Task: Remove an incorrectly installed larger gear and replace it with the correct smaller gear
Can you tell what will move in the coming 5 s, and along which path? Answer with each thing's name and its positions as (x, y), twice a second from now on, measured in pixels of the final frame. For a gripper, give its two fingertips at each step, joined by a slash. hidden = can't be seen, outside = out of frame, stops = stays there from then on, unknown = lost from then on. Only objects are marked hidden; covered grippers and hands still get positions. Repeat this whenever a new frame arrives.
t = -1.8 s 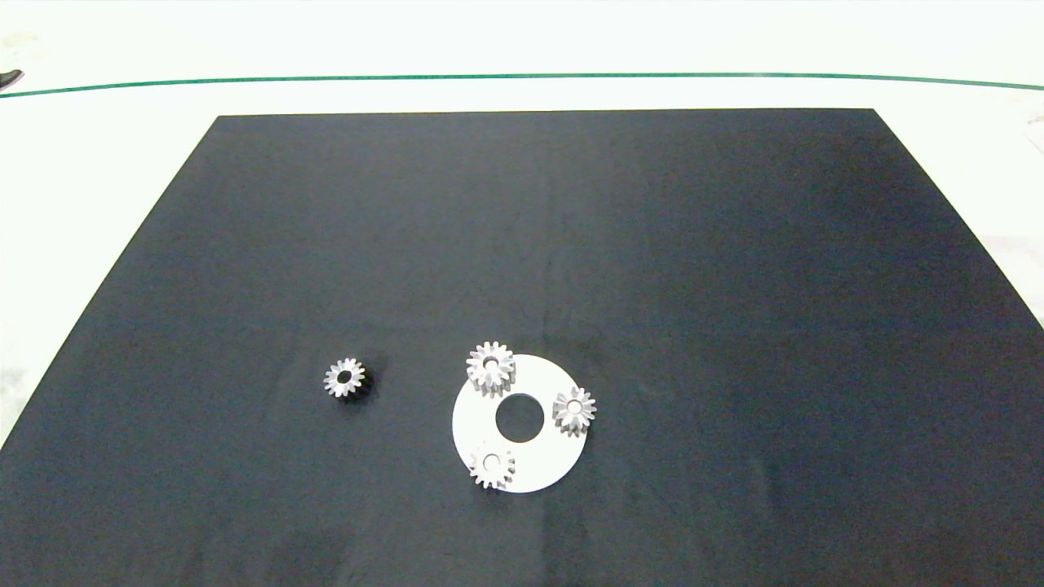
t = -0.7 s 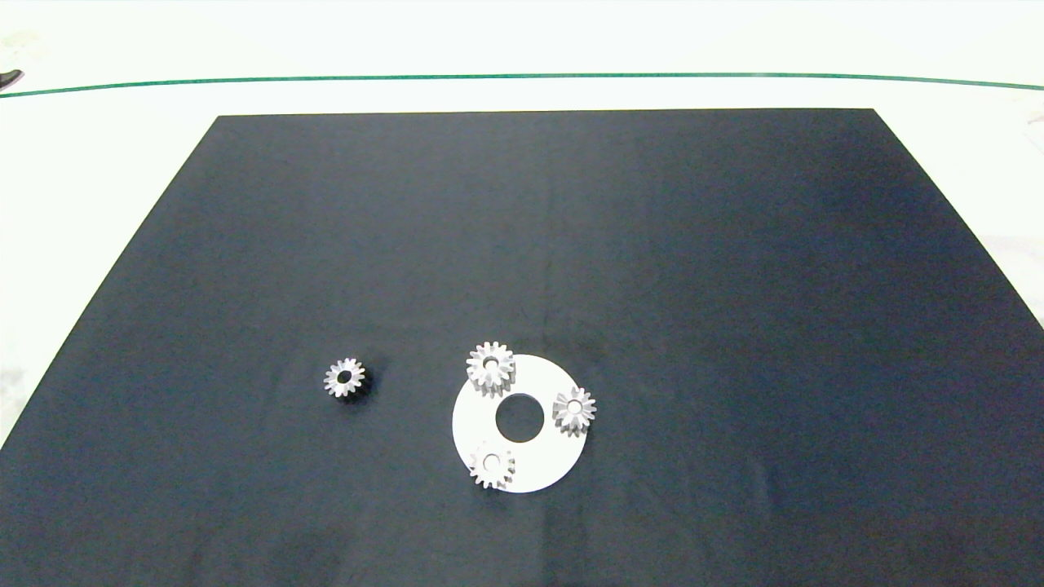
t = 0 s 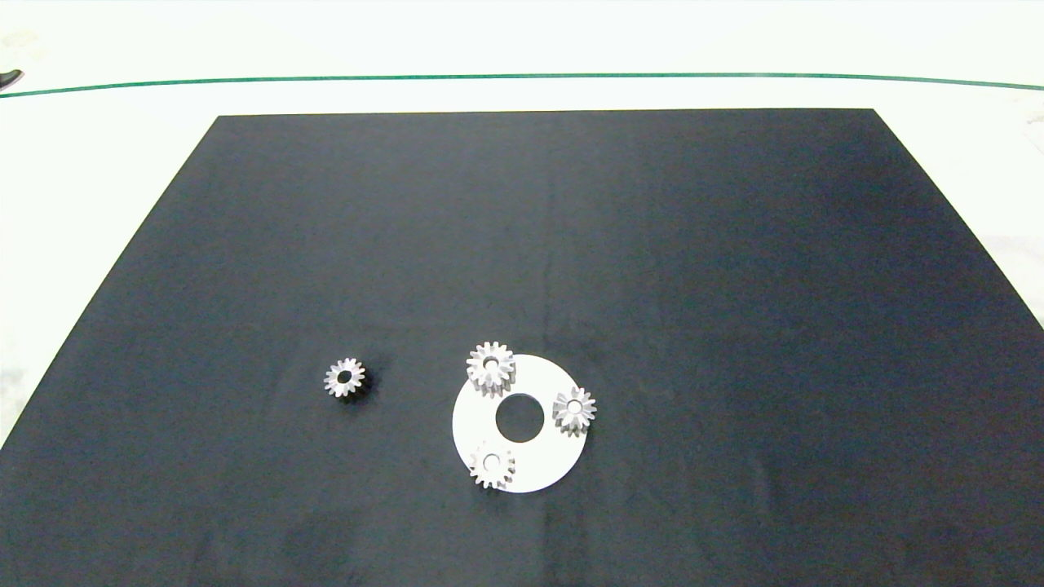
robot's right gripper: outside outside (978, 314)/outside (661, 292)/(730, 220) (539, 373)/(601, 286) (499, 361)/(566, 284) (477, 381)/(543, 304) (465, 378)/(529, 305) (470, 385)/(524, 322) (472, 401)/(513, 349) (469, 380)/(502, 342)

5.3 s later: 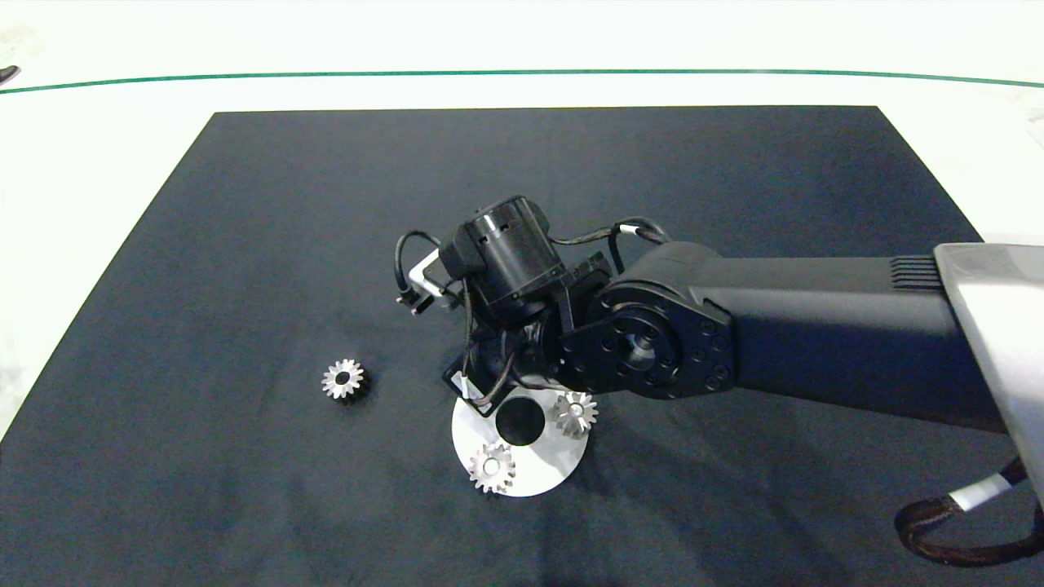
larger silver gear: hidden hidden hidden hidden (639, 333) (669, 341) (680, 342) stops
robot's left gripper: outside outside outside outside outside outside outside (142, 221)/(248, 246) (283, 264)/(366, 301) (290, 316)/(368, 356) (298, 347)/(373, 386)
robot's right gripper: (462, 365)/(492, 333) (471, 368)/(491, 346) (475, 352)/(491, 335) (502, 316)/(519, 299) (619, 316)/(635, 303) (633, 342)/(701, 299) (699, 291)/(785, 245) (992, 210)/outside outside outside outside

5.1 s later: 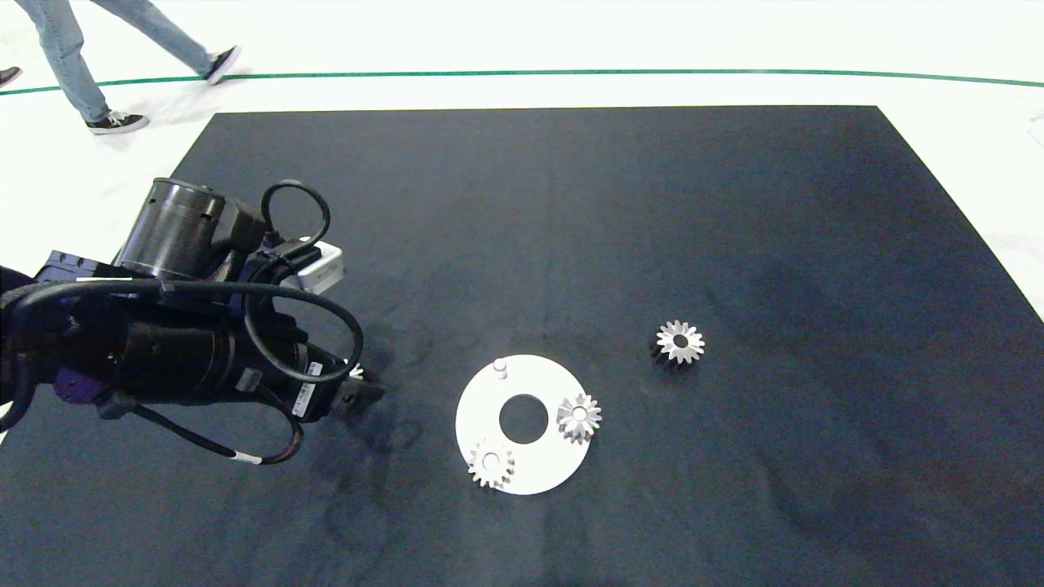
smaller silver gear: (344, 380) (344, 380) (344, 380) (347, 381) (350, 382) (354, 383) (399, 368) (447, 352) (492, 340) (508, 353) (505, 354)
robot's left gripper: (300, 347)/(374, 387) (317, 359)/(382, 395) (323, 369)/(377, 399) (332, 369)/(374, 393) (341, 373)/(372, 391) (343, 376)/(364, 388) (374, 361)/(391, 372) (450, 325)/(466, 338) (489, 334)/(505, 348) (503, 344)/(518, 358) (495, 345)/(511, 358)

